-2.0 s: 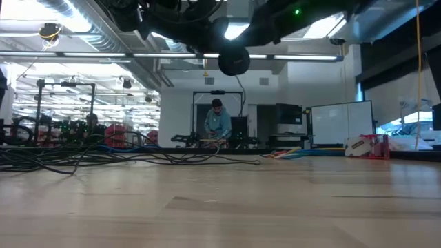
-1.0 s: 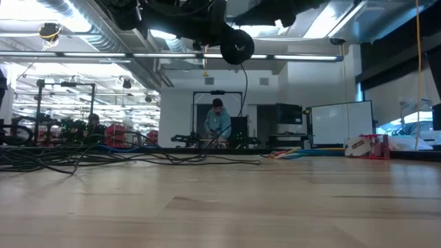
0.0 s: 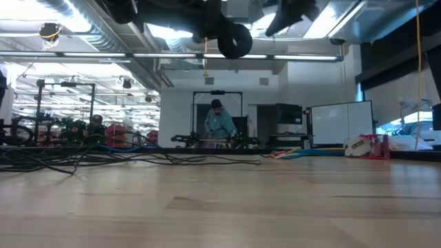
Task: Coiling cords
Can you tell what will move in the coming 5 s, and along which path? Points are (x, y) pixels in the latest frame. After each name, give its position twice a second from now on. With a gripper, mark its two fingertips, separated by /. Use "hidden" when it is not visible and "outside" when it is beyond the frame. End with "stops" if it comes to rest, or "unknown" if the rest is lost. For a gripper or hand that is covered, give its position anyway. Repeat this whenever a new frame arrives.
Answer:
black cord spool: (235, 41) (237, 44) (238, 36) (240, 25) (240, 25) (240, 25) (240, 25) (240, 25) (240, 25) (240, 20) (242, 5)
long black cord: (127, 153) (136, 154) stops
robot's left gripper: (241, 34)/(241, 34) (244, 29)/(244, 29) (246, 21)/(246, 21) (247, 15)/(247, 15) (247, 16)/(247, 15) (248, 14)/(248, 14) (248, 14)/(248, 14) (248, 15)/(248, 15) (248, 15)/(248, 15) (249, 11)/(249, 11) outside
robot's right gripper: (269, 38)/(269, 38) (263, 70)/(263, 69) (253, 66)/(254, 65) (252, 69)/(253, 67) (277, 35)/(278, 33) (317, 81)/(313, 82) (320, 111)/(316, 113) (320, 112)/(316, 113) (317, 110)/(314, 112) (286, 11)/(285, 18) outside/(263, 1)

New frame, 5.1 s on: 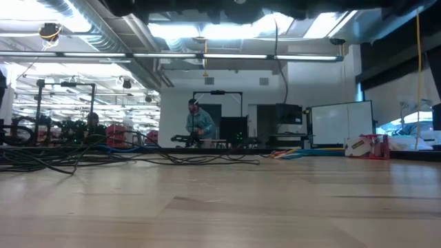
black cord spool: (243, 3) (243, 1) (243, 5) (243, 2) (243, 2) (244, 4) (246, 6) (259, 3) (272, 1) stops
robot's left gripper: outside outside outside outside outside outside outside outside (261, 48)/(266, 44) (283, 63)/(292, 61) (284, 65)/(291, 63)
robot's right gripper: outside/(261, 4) (262, 0)/(260, 6) (268, 1)/(266, 7) (254, 2)/(253, 8) (254, 0)/(253, 3) outside (256, 3)/(256, 3) outside outside stops

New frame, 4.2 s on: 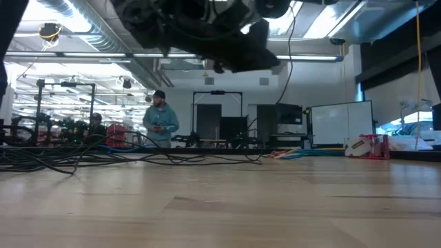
black cord spool: (272, 1) (272, 1) (272, 1) (271, 1) (268, 9) (264, 16) (262, 20) stops
long black cord: (139, 152) (135, 151) (131, 151) (127, 151) (124, 151) (121, 151) (122, 151) (130, 152) (135, 153) stops
robot's left gripper: (273, 65)/(280, 63) (285, 62)/(294, 59) (285, 68)/(288, 68) (251, 64)/(252, 64) (229, 20)/(229, 20) outside outside (254, 23)/(255, 23) (265, 91)/(273, 90) (280, 99)/(287, 96) (277, 97)/(283, 93)
robot's right gripper: outside outside outside outside (280, 1)/(280, 1) (274, 16)/(274, 16) (271, 16)/(271, 16) stops

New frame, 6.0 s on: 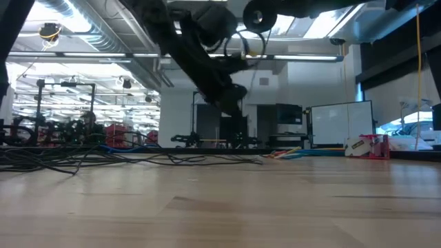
black cord spool: (260, 16) (258, 23) (261, 34) (259, 24) (257, 11) (260, 1) hidden (269, 16) (271, 37) (267, 50) (261, 32)
long black cord: (127, 153) (118, 152) (112, 151) (119, 151) (123, 151) (125, 152) (124, 152) (119, 152) (112, 152) (109, 153) (123, 155)
robot's left gripper: (238, 116)/(238, 116) (209, 58)/(209, 59) (210, 11)/(211, 11) outside (280, 36)/(280, 35) (261, 79)/(262, 79) (250, 92)/(250, 92) (220, 82)/(220, 82) (212, 26)/(212, 26) outside outside
robot's right gripper: (270, 11)/(270, 11) (267, 19)/(267, 19) (270, 28)/(270, 28) (270, 26)/(270, 26) (267, 6)/(267, 6) outside outside (279, 14)/(279, 14) (280, 32)/(280, 32) (275, 44)/(275, 44) (270, 27)/(270, 27)

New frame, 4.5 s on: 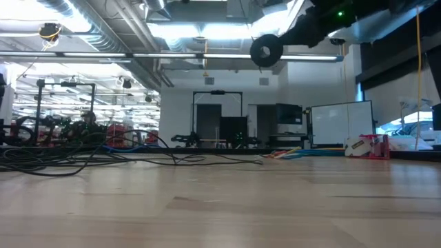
black cord spool: (267, 50) (261, 32) (257, 23) (253, 18) (253, 14) (254, 10) (255, 6) stops
long black cord: (109, 153) (123, 155) (149, 169) (149, 169) (147, 169) (145, 169) (144, 168) (156, 169) stops
robot's left gripper: outside outside (292, 57)/(292, 57) outside (297, 43)/(297, 43) (277, 75)/(277, 75) (256, 53)/(260, 50) (245, 54)/(249, 51) (266, 44)/(270, 39) (278, 46)/(284, 40) (282, 41)/(286, 36)
robot's right gripper: (275, 44)/(275, 44) (270, 27)/(270, 27) (267, 10)/(267, 10) (263, 15)/(264, 15) outside outside (266, 1)/(266, 1) stops

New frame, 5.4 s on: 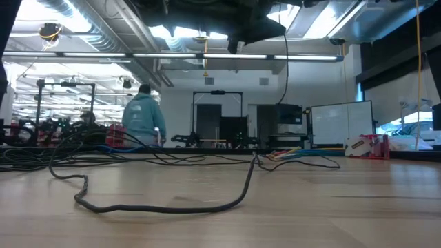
black cord spool: (256, 4) (255, 7) (257, 21) (258, 37) (254, 40) (255, 36) (254, 38) (256, 43) stops
long black cord: (158, 169) (157, 169) (151, 169) (145, 168) (147, 169) (146, 169) (158, 171) stops
robot's left gripper: (283, 34)/(283, 33) (266, 62)/(266, 62) (241, 54)/(241, 54) (241, 28)/(241, 28) (264, 9)/(264, 9) (253, 47)/(254, 47) (253, 91)/(256, 89) (278, 95)/(282, 92) (296, 94)/(300, 89) (298, 96)/(304, 92) (298, 96)/(304, 92)
robot's right gripper: outside outside (265, 20)/(265, 20) (270, 37)/(270, 37) (262, 35)/(262, 35) (264, 30)/(265, 30) (264, 33)/(264, 33) (264, 38)/(265, 38) stops

